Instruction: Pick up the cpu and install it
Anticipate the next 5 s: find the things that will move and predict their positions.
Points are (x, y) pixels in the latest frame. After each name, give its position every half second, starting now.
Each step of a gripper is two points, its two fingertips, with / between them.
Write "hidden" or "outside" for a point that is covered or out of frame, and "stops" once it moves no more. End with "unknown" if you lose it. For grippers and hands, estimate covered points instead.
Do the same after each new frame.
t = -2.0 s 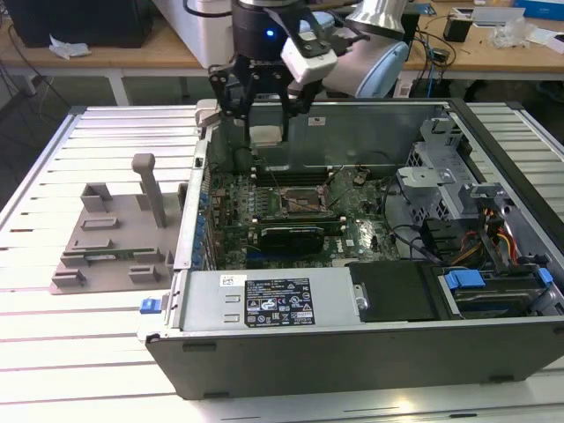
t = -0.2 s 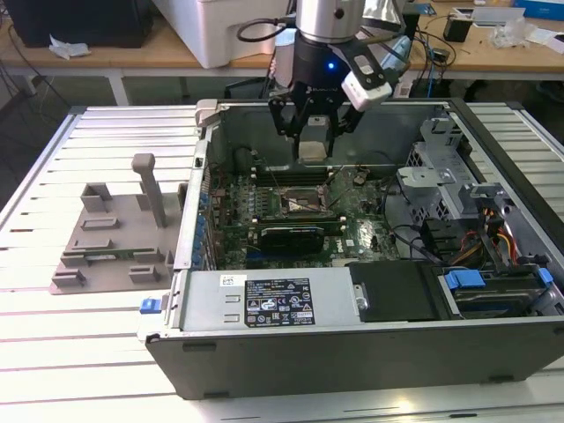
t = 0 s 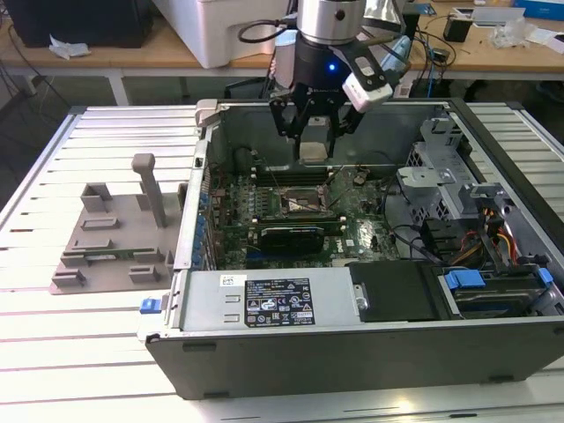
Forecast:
gripper: (327, 154)/(298, 156) (328, 159)/(300, 160) (328, 160)/(300, 161) (328, 160)/(300, 161) (328, 161)/(300, 160) (328, 162)/(300, 160) (328, 163)/(300, 159) stops

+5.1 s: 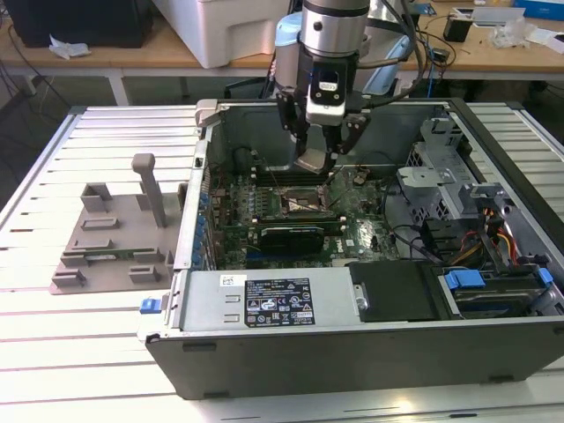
gripper: (326, 167)/(302, 156) (325, 167)/(302, 155) (324, 168)/(303, 155) (324, 169)/(304, 155) (323, 170)/(305, 155) (322, 170)/(305, 155) (321, 171)/(306, 155) (321, 172)/(306, 156) (320, 172)/(307, 156) stops

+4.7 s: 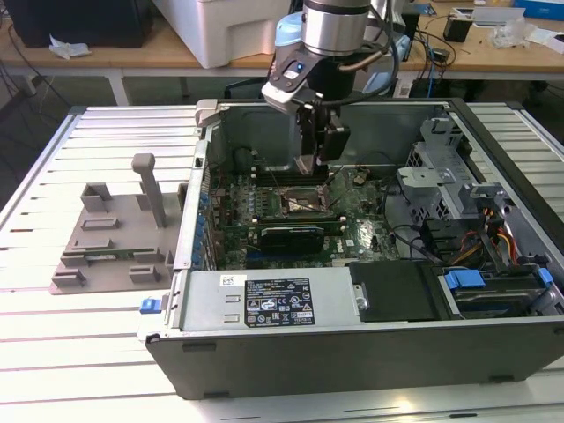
square silver CPU: (309, 163) (309, 163) (309, 163) (309, 163) (309, 167) (308, 172) (307, 176) (307, 179) (306, 183) (305, 186) (304, 189)
gripper: (317, 173)/(308, 156) (315, 173)/(309, 156) (314, 172)/(309, 155) (313, 173)/(309, 155) (312, 177)/(308, 160) (311, 182)/(307, 164) (311, 185)/(307, 168) (310, 190)/(306, 173) (309, 192)/(305, 175) (307, 196)/(304, 178) (306, 199)/(302, 182)

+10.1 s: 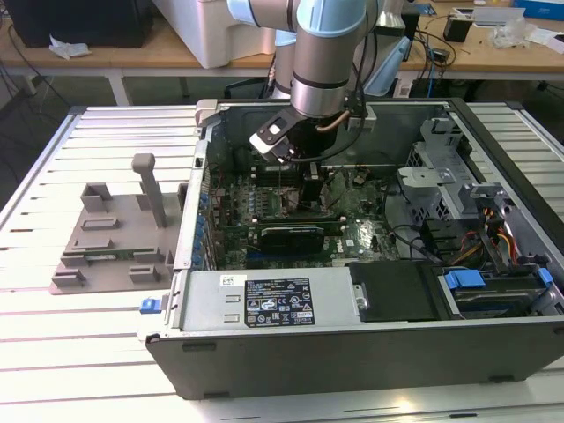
gripper: (303, 207)/(300, 187) (302, 206)/(299, 186) (301, 199)/(299, 187) (299, 188)/(299, 187) (297, 184)/(296, 184) (295, 182)/(295, 182) (292, 181)/(292, 180) (288, 181)/(288, 181) (284, 181)/(284, 181) (281, 181)/(281, 181) (279, 181)/(279, 181)

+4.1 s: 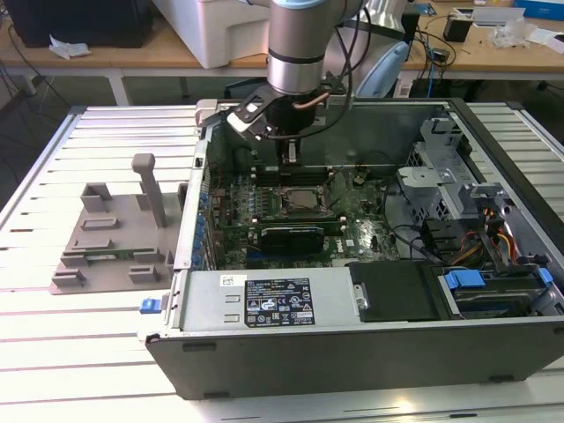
gripper: (283, 181)/(283, 181) (280, 181)/(280, 181) (279, 181)/(279, 181) (290, 181)/(290, 180) (299, 186)/(299, 186) (305, 190)/(305, 190) (308, 182)/(308, 182) (310, 166)/(310, 166) (310, 162)/(310, 162) (310, 162)/(310, 161) (322, 161)/(322, 161)

